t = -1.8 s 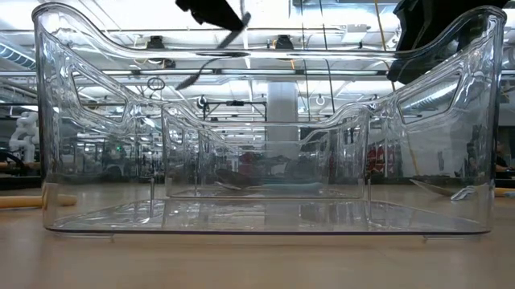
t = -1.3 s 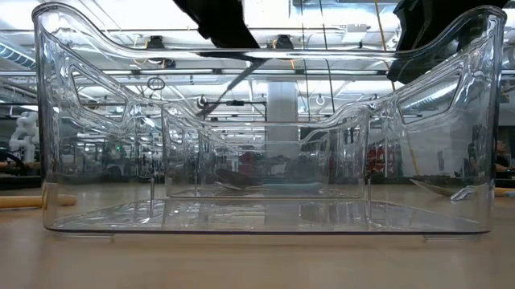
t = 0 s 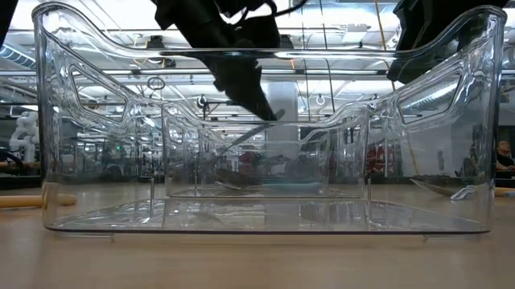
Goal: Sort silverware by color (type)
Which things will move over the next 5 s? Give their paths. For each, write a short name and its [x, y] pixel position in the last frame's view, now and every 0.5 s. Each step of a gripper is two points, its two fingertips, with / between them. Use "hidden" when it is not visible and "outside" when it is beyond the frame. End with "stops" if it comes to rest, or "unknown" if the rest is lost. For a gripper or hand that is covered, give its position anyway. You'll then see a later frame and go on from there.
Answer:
teal-handled spoon: [247, 137] [245, 153] [248, 157] [243, 169] [240, 179] [242, 184] [243, 189] stops
robot's left gripper: [271, 118]/[272, 118] [273, 134]/[273, 134] [275, 137]/[276, 137] [276, 150]/[276, 151] [275, 150]/[276, 151] [261, 133]/[262, 132] [253, 78]/[253, 71] [222, 50]/[214, 39] [225, 40]/[218, 27] [230, 41]/[223, 29] [231, 43]/[224, 31]
robot's right gripper: [392, 75]/[383, 73] [392, 76]/[383, 73] [392, 76]/[383, 73] [393, 76]/[384, 73] [393, 76]/[384, 73] [390, 75]/[380, 71] [421, 82]/[410, 83] [469, 100]/[456, 93] [513, 127]/[492, 122] outside/[497, 156] outside/[501, 183]

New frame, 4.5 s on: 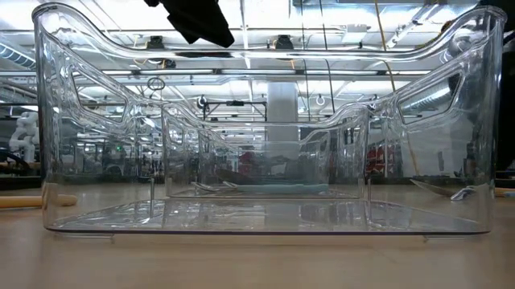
teal-handled spoon: [465, 193] [463, 193] [461, 172] [458, 70] [442, 12] [435, 17] [441, 16] [430, 19] [420, 25] [419, 26] [422, 22]
clear plastic bin: [268, 135] [268, 135] [268, 135] [268, 135] [268, 135] [268, 135] [268, 135] [265, 135] [258, 135] [253, 135] [253, 135]
robot's left gripper: [230, 41]/[223, 29] [231, 43]/[224, 31] [234, 41]/[228, 30] [242, 29]/[236, 17] outside outside outside outside outside outside outside
robot's right gripper: outside/[497, 156] outside/[501, 183] [500, 177]/[497, 176] [458, 65]/[455, 66] outside outside outside outside outside outside outside

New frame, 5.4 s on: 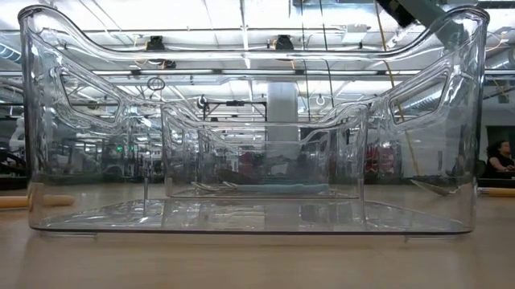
teal-handled spoon: [426, 13] [410, 8] [365, 10] hidden hidden hidden hidden hidden hidden hidden [283, 29]
robot's left gripper: outside outside outside outside outside outside outside outside outside outside [64, 43]/[53, 44]
robot's right gripper: outside outside outside outside outside outside outside outside outside outside [301, 48]/[301, 49]

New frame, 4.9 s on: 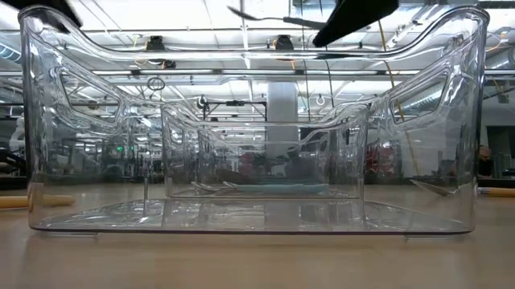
teal-handled spoon: [290, 21] [266, 53] [261, 94] [266, 128] [265, 137] [264, 158] [274, 169] [283, 181] [289, 187] stops
clear plastic bin: [253, 135] [253, 135] [254, 135] [268, 135] [291, 135] stops
robot's left gripper: [82, 29]/[75, 31] [72, 56]/[58, 55] [89, 76]/[77, 78] [116, 98]/[108, 104] [119, 94]/[110, 99] [118, 94]/[110, 98] [118, 94]/[109, 99] [118, 94]/[109, 99] [118, 94]/[109, 99] [114, 58]/[104, 61] outside
robot's right gripper: [311, 41]/[310, 41] [283, 65]/[282, 66] [275, 105]/[274, 106] [281, 132]/[281, 133] [282, 133]/[282, 133] [282, 133]/[282, 133] [283, 133]/[283, 134] [289, 137]/[288, 137] [291, 126]/[289, 127] [346, 56]/[342, 63] [443, 49]/[428, 58]

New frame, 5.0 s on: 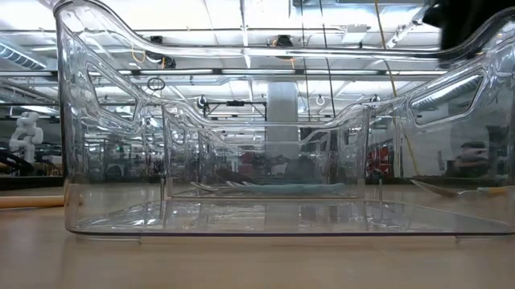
robot's right gripper: [452, 48]/[435, 58] outside outside outside outside outside outside outside outside outside outside

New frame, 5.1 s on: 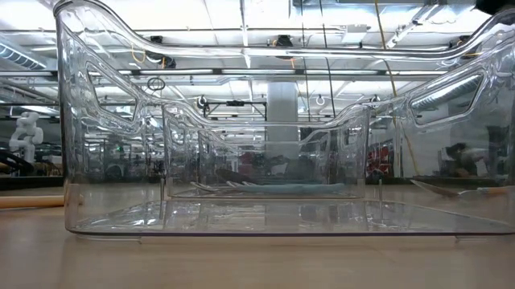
teal-handled spoon: hidden [471, 36] [398, 53] [345, 52] [299, 49] [285, 74] [284, 96] [282, 118] [281, 140] [277, 150] [278, 157]
robot's right gripper: outside [504, 35]/[499, 38] [392, 53]/[390, 55] [325, 48]/[324, 49] [290, 43]/[290, 44] [278, 70]/[278, 70] [276, 114]/[276, 114] [278, 134]/[278, 134] [276, 135]/[276, 135] [274, 150]/[274, 150] [273, 152]/[273, 151]

